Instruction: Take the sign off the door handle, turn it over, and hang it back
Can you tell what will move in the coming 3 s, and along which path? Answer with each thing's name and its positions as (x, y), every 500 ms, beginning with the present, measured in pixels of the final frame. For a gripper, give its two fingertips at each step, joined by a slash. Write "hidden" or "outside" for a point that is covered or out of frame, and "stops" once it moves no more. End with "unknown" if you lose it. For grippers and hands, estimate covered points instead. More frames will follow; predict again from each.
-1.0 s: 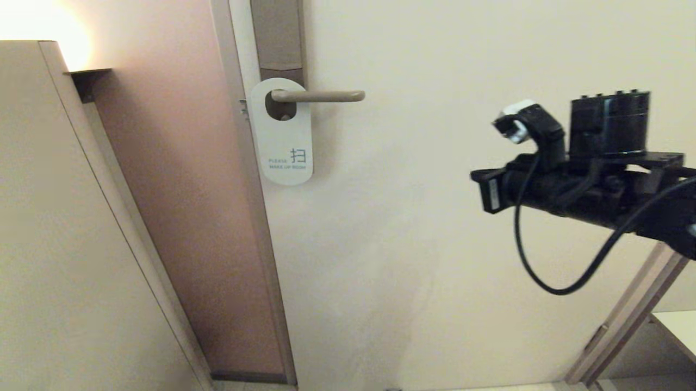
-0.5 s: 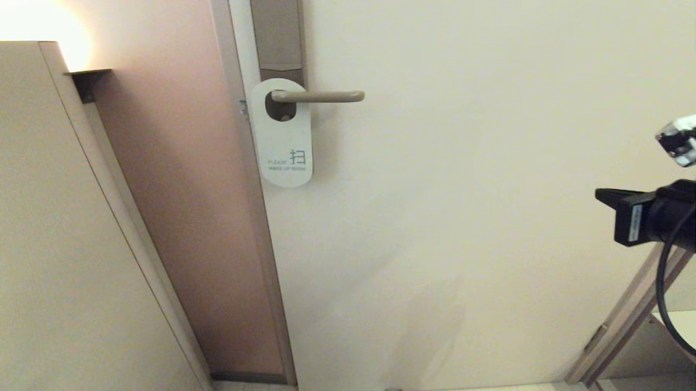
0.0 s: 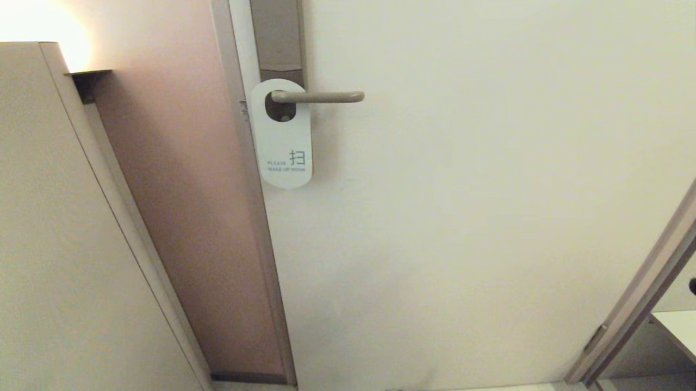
robot's right gripper: (693, 279)/(695, 279) outside outside outside outside stops

